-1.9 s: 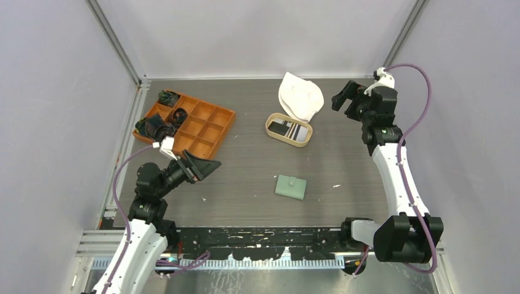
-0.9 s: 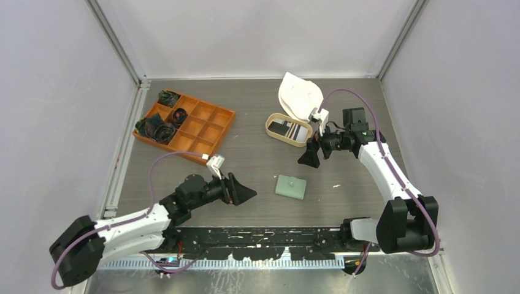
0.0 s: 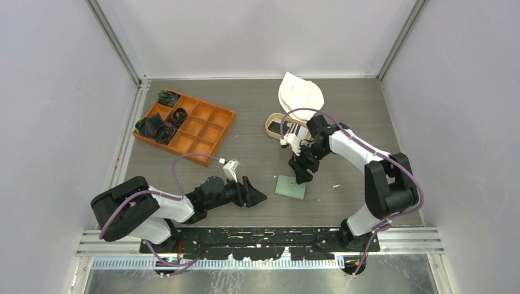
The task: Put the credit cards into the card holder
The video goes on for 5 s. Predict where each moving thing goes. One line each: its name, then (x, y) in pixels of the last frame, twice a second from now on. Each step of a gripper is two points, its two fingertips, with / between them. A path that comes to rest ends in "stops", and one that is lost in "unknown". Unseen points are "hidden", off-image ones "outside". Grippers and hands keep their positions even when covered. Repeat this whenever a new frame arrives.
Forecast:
green card holder: (291, 187) (285, 192) (283, 193) (282, 194) (281, 194) (281, 193) (280, 190) (280, 185) (279, 186) (283, 184) (282, 182)
robot's left gripper: (257, 193)/(266, 196) (257, 194)/(266, 196) (251, 187)/(260, 191) (254, 187)/(263, 190) (264, 189)/(271, 191) (272, 187)/(272, 187) (268, 184)/(270, 184) (254, 179)/(262, 182) (258, 180)/(265, 190) (271, 189)/(273, 193) (272, 195)/(274, 203)
robot's right gripper: (297, 182)/(301, 171) (294, 184)/(294, 183) (281, 185)/(283, 175) (284, 199)/(281, 187) (283, 192)/(282, 188) (282, 187)/(282, 187) (284, 173)/(284, 173) (282, 167)/(282, 167) (279, 171)/(279, 171) (281, 166)/(281, 166) (282, 159)/(282, 159)

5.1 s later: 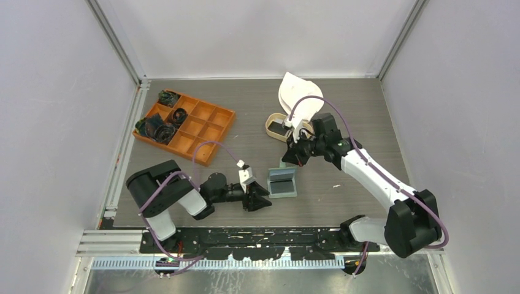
robot's left gripper: (270, 194)/(272, 203) (261, 177)/(266, 187) (263, 170)/(269, 180) (272, 166)/(276, 175) (274, 172)/(275, 173) (266, 177)/(266, 177) (265, 177)/(265, 177) (265, 178)/(266, 178) (266, 178)/(266, 178) (266, 178)/(267, 178) (256, 168)/(261, 169)
robot's right gripper: (282, 159)/(282, 159) (282, 160)/(282, 160) (283, 163)/(283, 163) (284, 164)/(284, 164) (285, 166)/(291, 154) (293, 197)/(290, 183) (288, 200)/(284, 190) (287, 196)/(284, 185) (285, 190)/(283, 182) (284, 180)/(284, 171) (284, 174)/(286, 164)

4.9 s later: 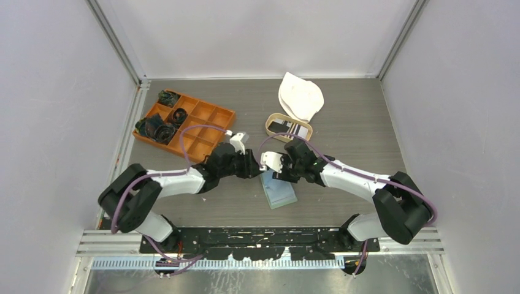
robot's left gripper: (258, 169)/(263, 170) (258, 190)/(260, 191) (265, 184)/(268, 186) (263, 182)/(267, 184) (260, 182)/(264, 185) (259, 187)/(263, 190) (260, 187)/(265, 190) (263, 187)/(267, 189) (259, 187)/(263, 189) (248, 183)/(253, 185) (240, 188)/(250, 192)
robot's right gripper: (284, 175)/(286, 164) (280, 171)/(284, 161) (283, 176)/(285, 165) (286, 194)/(285, 181) (284, 188)/(284, 184) (282, 181)/(284, 172) (284, 163)/(292, 153) (284, 169)/(290, 161) (286, 187)/(288, 177) (278, 202)/(277, 191) (280, 193)/(280, 176)

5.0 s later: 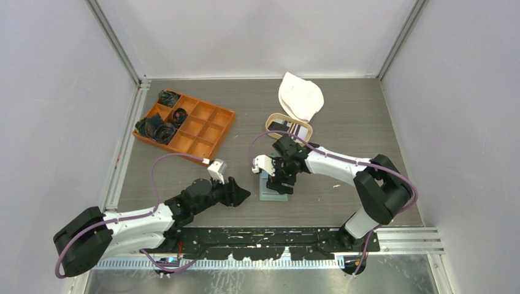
robot's left gripper: (240, 188)/(250, 192) (245, 194)/(253, 196) (250, 187)/(258, 189) (261, 179)/(266, 180) (271, 176)/(274, 176) (271, 171)/(276, 172) (256, 165)/(263, 168) (240, 171)/(253, 178) (261, 180)/(265, 182) (240, 156)/(250, 158) (246, 156)/(254, 157)
robot's right gripper: (280, 193)/(280, 176) (278, 188)/(279, 177) (277, 184)/(277, 182) (279, 180)/(281, 178) (279, 177)/(282, 174) (285, 164)/(288, 161) (286, 171)/(288, 169) (279, 181)/(283, 176) (290, 153)/(297, 147) (290, 123)/(304, 117) (285, 123)/(293, 123)

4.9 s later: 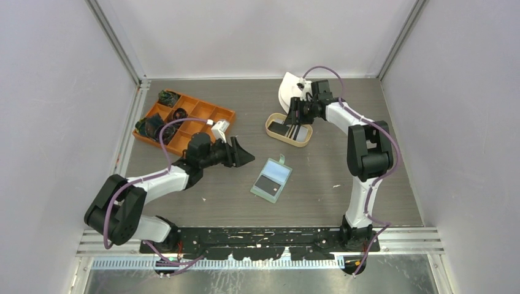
black credit card: (279, 128) (279, 128) (278, 128) (278, 128) (275, 128) (275, 126) (277, 117) (270, 116) (264, 124) (256, 150) (246, 172)
robot's left gripper: (246, 156)/(254, 157) (245, 159)/(253, 160) (245, 159)/(253, 160) (245, 158)/(252, 159) (245, 159)/(252, 160) (245, 160)/(252, 161) (251, 150)/(255, 148) (257, 132)/(260, 128) (260, 125)/(261, 122) (256, 140)/(257, 140) (242, 181)/(243, 181)
robot's right gripper: (285, 123)/(294, 123) (283, 124)/(289, 126) (282, 126)/(288, 128) (280, 127)/(287, 128) (278, 125)/(281, 126) (279, 124)/(279, 124) (283, 115)/(283, 115) (277, 115)/(277, 115) (270, 122)/(270, 122) (275, 140)/(280, 133) (293, 176)/(293, 169)

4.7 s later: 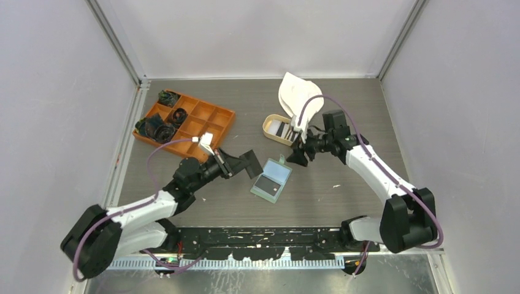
green card holder: (271, 180) (271, 180) (267, 175) (262, 170) (262, 170) (262, 170) (260, 176) (258, 182) stops
black credit card: (251, 164) (242, 180) (235, 188) (239, 185) (245, 181) (241, 185) (243, 188) (247, 190) (251, 181) stops
robot's left gripper: (250, 161)/(250, 161) (240, 185)/(240, 185) (233, 183)/(234, 183) (235, 184)/(236, 184) (245, 178)/(245, 178) (240, 182)/(241, 182) (239, 185)/(240, 185) (245, 187)/(246, 187) (250, 177)/(250, 177) stops
robot's right gripper: (287, 160)/(290, 147) (292, 190)/(291, 188) (261, 190)/(261, 190) (277, 169)/(277, 163) (274, 174)/(280, 165) (256, 161)/(262, 152) (254, 170)/(258, 164) (266, 167)/(270, 158) (282, 192)/(279, 177) stops

